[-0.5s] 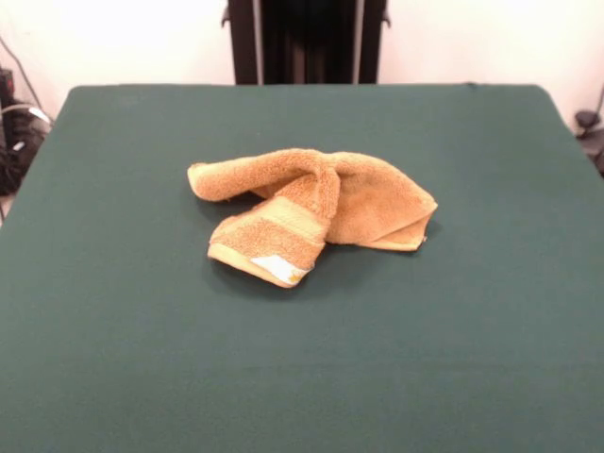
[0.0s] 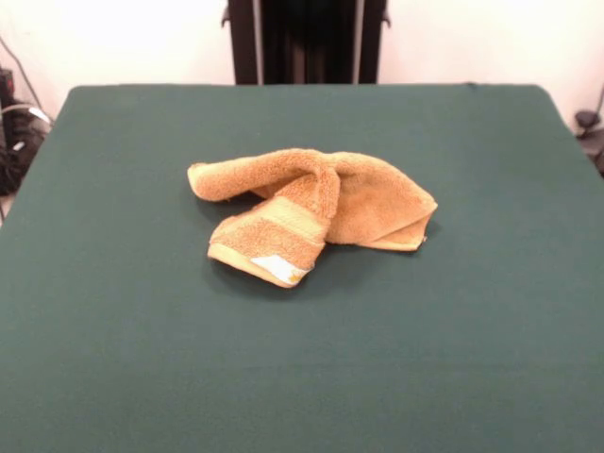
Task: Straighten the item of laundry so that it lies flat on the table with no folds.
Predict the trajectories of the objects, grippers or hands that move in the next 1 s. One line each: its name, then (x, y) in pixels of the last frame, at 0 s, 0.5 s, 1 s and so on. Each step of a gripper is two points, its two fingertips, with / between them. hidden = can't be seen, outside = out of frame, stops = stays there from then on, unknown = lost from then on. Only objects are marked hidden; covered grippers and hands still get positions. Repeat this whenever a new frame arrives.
gripper: outside (481, 1)/(449, 3) (469, 34)/(443, 37)

